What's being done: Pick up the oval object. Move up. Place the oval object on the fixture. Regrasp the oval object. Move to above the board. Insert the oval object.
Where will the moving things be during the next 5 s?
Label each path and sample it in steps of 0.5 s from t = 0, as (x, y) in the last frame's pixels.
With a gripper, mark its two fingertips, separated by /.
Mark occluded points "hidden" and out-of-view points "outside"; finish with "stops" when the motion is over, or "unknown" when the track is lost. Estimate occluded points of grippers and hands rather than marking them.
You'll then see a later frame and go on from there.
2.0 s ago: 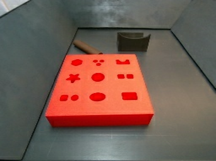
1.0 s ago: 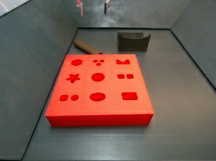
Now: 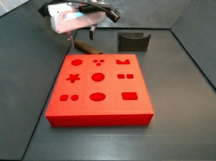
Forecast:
brown oval peg: (88, 48) (88, 48) (88, 48) (87, 49) (87, 49) (88, 47) (87, 38) (87, 27) (85, 8) (92, 4) (104, 4)
gripper: (92, 41)/(75, 46) (94, 46)/(78, 52) (91, 48)/(82, 52) (91, 48)/(83, 51) (90, 49)/(82, 51) (91, 47)/(83, 49) (90, 36)/(82, 39) (90, 25)/(81, 27) (88, 9)/(79, 11) (97, 5)/(87, 6) (110, 5)/(99, 6)

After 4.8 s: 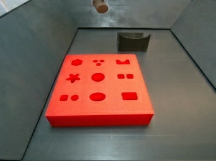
brown oval peg: (100, 4) (111, 4) (121, 4) (131, 1) (136, 1) (136, 7) (136, 20) (135, 35) stops
gripper: (105, 5)/(94, 6) (117, 5)/(106, 6) (127, 5)/(117, 6) (135, 4)/(124, 5) (142, 4)/(131, 5) (142, 7)/(132, 7) (140, 23)/(130, 23) (139, 38)/(130, 37) (145, 38)/(125, 37) (148, 23)/(127, 23) (148, 13)/(126, 12)

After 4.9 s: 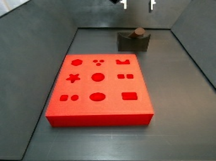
gripper: (150, 12)/(128, 12) (139, 13)/(116, 12) (127, 12)/(104, 12) (117, 33)/(95, 30) (115, 38)/(97, 30) (113, 39)/(100, 27) (112, 40)/(104, 23) (109, 39)/(107, 18) (105, 39)/(108, 17) (105, 39)/(107, 17) (109, 38)/(110, 16)

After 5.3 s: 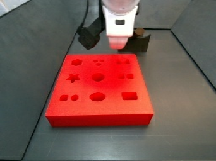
brown oval peg: (135, 35) hidden hidden hidden (140, 17) (141, 4) (141, 0) hidden hidden hidden (94, 1)
gripper: (116, 38)/(116, 16) (125, 39)/(125, 17) (131, 39)/(132, 17) (136, 33)/(136, 23) (139, 18)/(140, 8) outside outside outside outside outside outside

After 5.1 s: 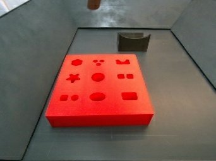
brown oval peg: (94, 1) (93, 2) (96, 3) (100, 5) (98, 12) (95, 19) (94, 23) (94, 26) (106, 49) (104, 59) (102, 65)
gripper: outside outside outside outside outside outside (96, 2)/outside (91, 5)/outside (105, 44)/(105, 35) (100, 50)/(101, 39) (95, 58)/(96, 47)

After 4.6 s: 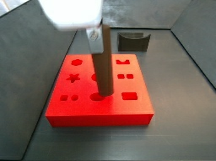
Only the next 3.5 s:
brown oval peg: (103, 61) (102, 66) (101, 72) (101, 76) (100, 77) (100, 77) (102, 78) (103, 78)
red board with shaped holes: (100, 87) (101, 86) (103, 84) (103, 83) (102, 83) (103, 83) (105, 83) (106, 83)
gripper: (99, 52)/(100, 41) (90, 60)/(92, 48) (94, 67)/(96, 56) (97, 76)/(102, 66) (95, 75)/(101, 65) (93, 74)/(101, 65) (95, 75)/(102, 65) (98, 74)/(105, 65)

